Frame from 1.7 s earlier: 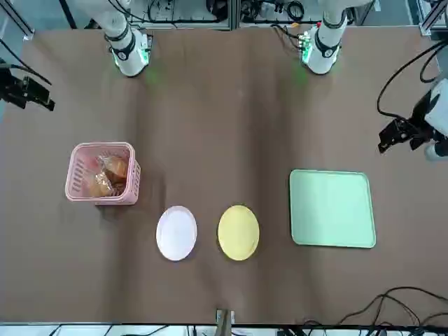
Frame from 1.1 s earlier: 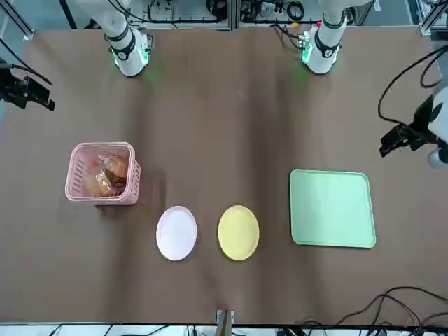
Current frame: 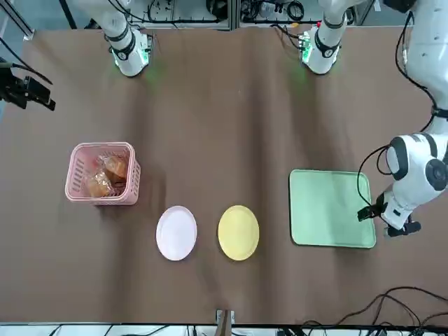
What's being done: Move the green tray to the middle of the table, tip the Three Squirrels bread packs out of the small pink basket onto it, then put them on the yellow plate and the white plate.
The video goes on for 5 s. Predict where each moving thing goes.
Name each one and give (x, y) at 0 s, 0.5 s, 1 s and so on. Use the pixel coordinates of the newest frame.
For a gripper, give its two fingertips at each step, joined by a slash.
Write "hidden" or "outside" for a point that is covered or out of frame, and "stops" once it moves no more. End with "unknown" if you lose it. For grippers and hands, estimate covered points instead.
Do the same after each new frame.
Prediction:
green tray: (332, 209) (332, 209) (332, 209) (332, 209) (330, 206) (326, 195) (315, 172) (300, 160) (272, 152) (238, 148) (219, 146)
left gripper: (53, 111)/(55, 104) (53, 111)/(55, 104) (53, 111)/(55, 104) (53, 111)/(55, 104) (53, 111)/(55, 104) (53, 111)/(55, 104) (53, 111)/(55, 104) (53, 111)/(55, 104) (53, 111)/(55, 104) (60, 115)/(63, 109) (82, 131)/(87, 126)
right gripper: (358, 215)/(361, 221) (361, 212)/(364, 218) (364, 208)/(367, 215) (367, 206)/(370, 212) (365, 200)/(368, 204) (361, 182)/(363, 187) (349, 164)/(352, 169) (335, 158)/(338, 163) (306, 153)/(308, 158) (270, 144)/(272, 149) (252, 146)/(255, 151)

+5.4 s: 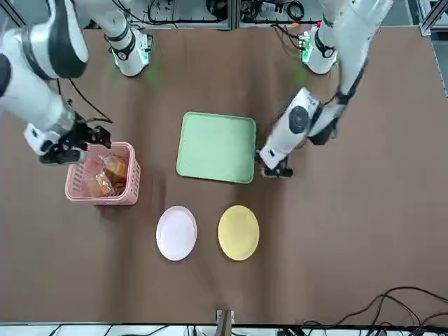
pink basket: (103, 174) (103, 174) (103, 174) (103, 174) (103, 174) (104, 175) (100, 173) (120, 160) (158, 143) (187, 135) (209, 133)
wrapped bread pack: (99, 185) (99, 185) (99, 185) (99, 185) (100, 185) (101, 186) (97, 184) (114, 171) (149, 152) (173, 145) (192, 146)
left gripper: (102, 147)/(110, 145) (123, 153)/(133, 150) (130, 163)/(141, 162) (132, 168)/(143, 168) (134, 168)/(142, 167) (135, 167)/(140, 167) (130, 162)/(134, 161) (144, 146)/(149, 144) (174, 124)/(178, 122) (197, 115)/(201, 113) (216, 115)/(220, 113)
right gripper: (256, 155)/(258, 163) (301, 174)/(304, 182) (336, 174)/(340, 181) (354, 173)/(358, 180) (365, 165)/(368, 172) (369, 160)/(372, 166) (372, 160)/(375, 166) (374, 160)/(377, 166) (373, 160)/(376, 166) (370, 159)/(373, 165) (367, 157)/(370, 164)

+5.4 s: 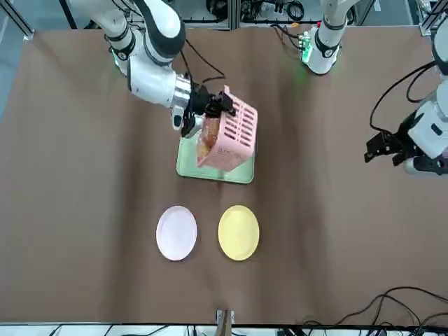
pink basket: (227, 131) (232, 133) (236, 135) (241, 134) (246, 133) (249, 133) (250, 131) (247, 131) (243, 131) (237, 130) (232, 129)
wrapped bread pack: (213, 129) (214, 134) (218, 137) (222, 137) (227, 137) (227, 137) (221, 136) (218, 135) (217, 135) hidden hidden
wrapped bread pack: (206, 147) (210, 150) (214, 153) (220, 153) (226, 153) (229, 154) (228, 157) (228, 158) (227, 159) (227, 159) hidden
left gripper: (231, 115)/(234, 113) (233, 116)/(237, 114) (235, 117)/(239, 115) (239, 114)/(242, 112) (243, 111)/(246, 108) (245, 109)/(248, 106) (244, 108)/(247, 105) (241, 108)/(244, 106) (235, 109)/(238, 106) (226, 109)/(229, 106) (218, 107)/(220, 105)

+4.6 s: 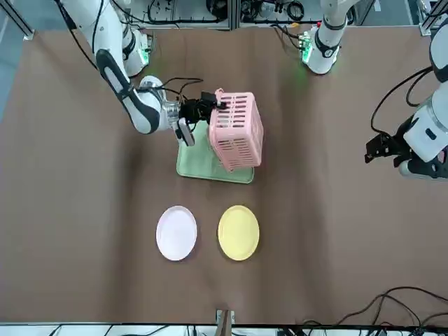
pink basket: (236, 130) (231, 129) (225, 128) (223, 125) (223, 125) (219, 127) (215, 128) (213, 129) (217, 129) (223, 126) (228, 124)
wrapped bread pack: (227, 159) hidden hidden (218, 158) (218, 158) (216, 160) (214, 161) stops
left gripper: (224, 108)/(227, 106) (216, 107)/(218, 104) (208, 106)/(210, 104) (205, 103)/(207, 101) (206, 103)/(208, 100) (201, 104)/(203, 101) (197, 106)/(199, 102) (195, 107)/(196, 103) (200, 105)/(202, 102) (205, 101)/(207, 98) (209, 101)/(211, 97)

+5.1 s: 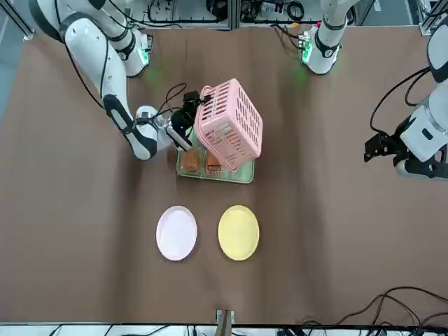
pink basket: (229, 124) (237, 123) (243, 121) (242, 124) (233, 135) (206, 148) (175, 160) (131, 163) (94, 156) (83, 155) (84, 159)
left gripper: (210, 101)/(211, 97) (217, 100)/(218, 97) (223, 97)/(225, 93) (222, 101)/(223, 97) (213, 108)/(215, 105) (193, 120)/(195, 116) (169, 132)/(172, 129) (127, 141)/(131, 139) (106, 143)/(109, 140) (103, 147)/(107, 145) (107, 152)/(112, 150)
right gripper: (365, 155)/(367, 162) (365, 155)/(367, 162) (367, 155)/(370, 162) (365, 155)/(367, 162) (363, 160)/(365, 167) (346, 158)/(348, 165) (325, 153)/(328, 160) (270, 128)/(274, 136) (251, 122)/(272, 125) (248, 123)/(270, 127) (259, 138)/(282, 141)

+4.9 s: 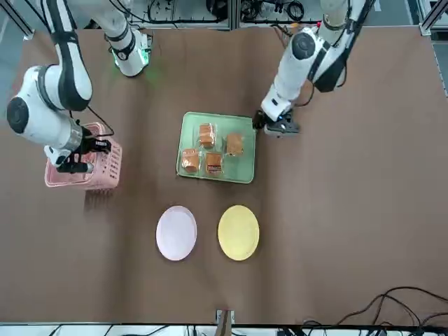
left gripper: (106, 152)/(111, 150) (111, 153)/(115, 152) (114, 154)/(119, 153) (95, 159)/(102, 158) (71, 151)/(78, 148) (47, 134)/(51, 129) (45, 132)/(48, 125) stops
right gripper: (255, 132)/(277, 137) (267, 151)/(288, 151) (267, 169)/(284, 168) (250, 161)/(264, 162) (238, 150)/(251, 153) (232, 143)/(244, 147) (227, 138)/(239, 142) (226, 146)/(236, 150) (225, 150)/(234, 154) (228, 151)/(234, 154) (230, 149)/(236, 152)

